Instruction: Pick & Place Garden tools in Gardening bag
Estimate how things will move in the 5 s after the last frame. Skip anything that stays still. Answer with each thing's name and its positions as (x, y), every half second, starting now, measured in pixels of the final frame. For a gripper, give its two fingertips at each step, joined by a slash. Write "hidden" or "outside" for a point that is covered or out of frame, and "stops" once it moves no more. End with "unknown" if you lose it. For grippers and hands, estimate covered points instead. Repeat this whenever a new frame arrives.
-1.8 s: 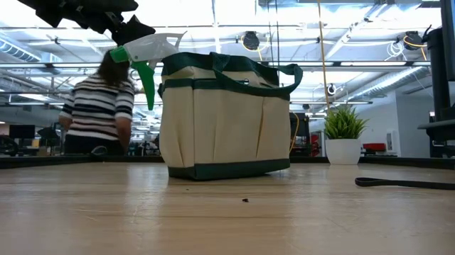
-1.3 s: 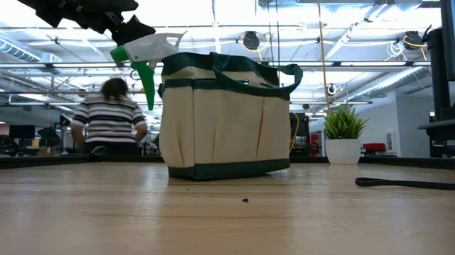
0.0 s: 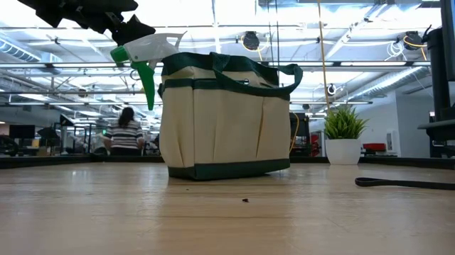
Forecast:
robot's left gripper: (154, 31)/(135, 7) (155, 30)/(136, 6) (155, 30)/(136, 6) (154, 31)/(135, 7) (154, 31)/(135, 7) (154, 31)/(135, 8) (154, 31)/(135, 8) (151, 37)/(131, 15) (152, 36)/(132, 14) (161, 18)/outside (165, 3)/outside

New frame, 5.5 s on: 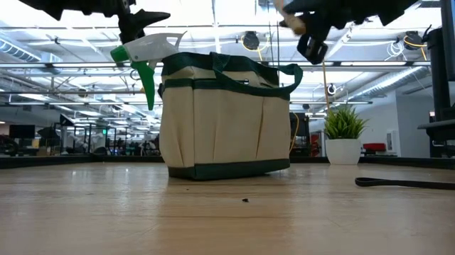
wooden-handled hand rake: (283, 8) (264, 6) (238, 8) (228, 9) (227, 3) (226, 2) (225, 2) (224, 1) hidden (224, 10) (223, 14)
robot's left gripper: (170, 13)/outside outside (194, 2)/outside (223, 5)/outside (222, 26)/outside (233, 23)/outside (234, 16)/outside (234, 10)/(235, 0) outside outside (234, 16)/(235, 8)
robot's right gripper: (283, 10)/(282, 18) (261, 16)/(260, 17) (238, 24)/(237, 21) (227, 29)/(226, 23) (225, 15)/(223, 9) (225, 15)/(223, 9) (224, 13)/(222, 7) (224, 14)/(223, 6) (227, 21)/(225, 7) (238, 35)/(239, 29) (241, 44)/(241, 44)

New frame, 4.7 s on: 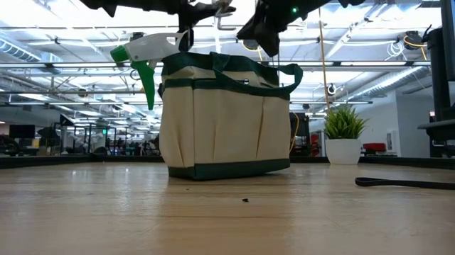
beige and green gardening bag: (225, 117) (225, 117) (225, 117) (225, 117) (225, 117) (225, 117) (225, 117) (225, 117) (225, 117) (226, 116) (233, 114)
wooden-handled hand rake: (224, 10) (222, 18) (219, 27) (220, 26) (221, 23) (221, 22) (221, 25) (216, 35) (209, 46) (200, 57) hidden
robot's left gripper: (235, 4)/outside (231, 27)/(233, 19) (231, 26)/(232, 18) (231, 21)/(233, 14) (233, 9)/(234, 1) (232, 14)/(233, 6) (227, 21)/(229, 5) (196, 30)/(199, 14) (184, 28)/(187, 11) (182, 30)/(183, 12) (181, 32)/(183, 15)
robot's right gripper: (239, 36)/(240, 35) (243, 51)/(243, 51) (236, 14)/(236, 18) outside/(234, 14) outside/(219, 16) outside/(219, 9) (219, 2)/(219, 8) (219, 12)/(219, 17) (207, 9)/(208, 14) (197, 32)/(198, 36) (202, 54)/(204, 57)

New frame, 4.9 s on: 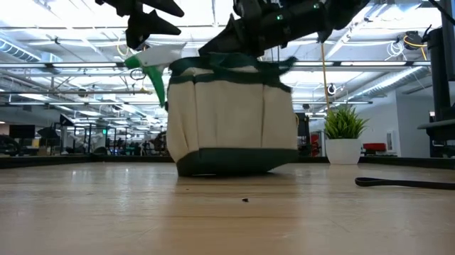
beige and green gardening bag: (232, 115) (240, 111) (244, 110) (248, 108) (249, 108) (248, 110) (251, 110) (254, 109) stops
white and green spray bottle: (164, 84) (164, 84) (166, 83) (168, 83) (170, 84) (173, 89) (171, 83) (168, 77) (166, 71) stops
robot's left gripper: (181, 32)/(183, 14) (182, 32)/(183, 15) (181, 29)/(183, 12) (181, 28)/(182, 10) (181, 28)/(182, 10) (181, 28)/(182, 10) (181, 28)/(182, 10) (179, 23)/(179, 5) (177, 18)/outside stops
robot's right gripper: (202, 54)/(203, 57) (207, 58)/(208, 62) (212, 52)/(213, 56) (217, 59)/(219, 66) (220, 60)/(222, 67) (234, 53)/(234, 67) (251, 51)/(248, 68) (277, 57)/(271, 75) (274, 53)/(269, 73) (261, 43)/(259, 61) (247, 36)/(248, 52)

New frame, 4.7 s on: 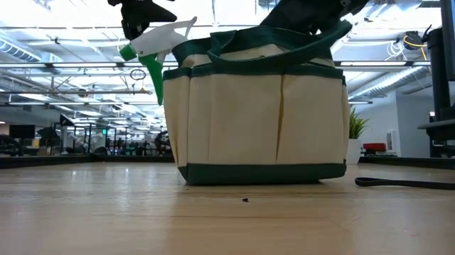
robot's left gripper: (177, 18)/outside (177, 17)/outside (176, 15)/outside (175, 14)/outside (176, 18)/outside (163, 7)/outside (125, 20)/(109, 0) (114, 26)/(98, 6) (116, 22)/(100, 2) (117, 20)/outside (117, 19)/outside
robot's right gripper: (257, 39)/(256, 56) (244, 34)/(244, 47) (297, 31)/(297, 31) (437, 48)/(436, 49) outside outside/(452, 97) outside/(447, 111) outside/(445, 139) outside/(449, 161) outside/(452, 173) outside

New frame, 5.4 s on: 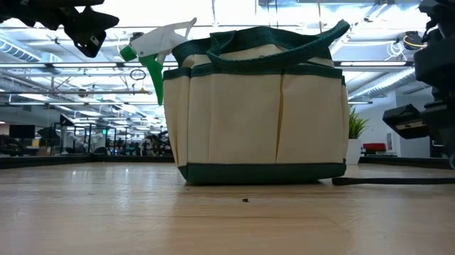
pruning shears with black strap: (402, 181) hidden hidden hidden hidden hidden (232, 5) (241, 5) (216, 18) (205, 30) (215, 46)
robot's left gripper: (117, 18)/outside (117, 18)/outside (116, 16)/outside (108, 10)/outside (108, 10)/outside (109, 11)/outside (106, 19)/outside (106, 21)/(84, 0) (105, 21)/outside stops
robot's right gripper: outside outside outside outside outside outside outside outside (208, 6)/(212, 9) (207, 31)/(210, 33) (222, 54)/(225, 56)

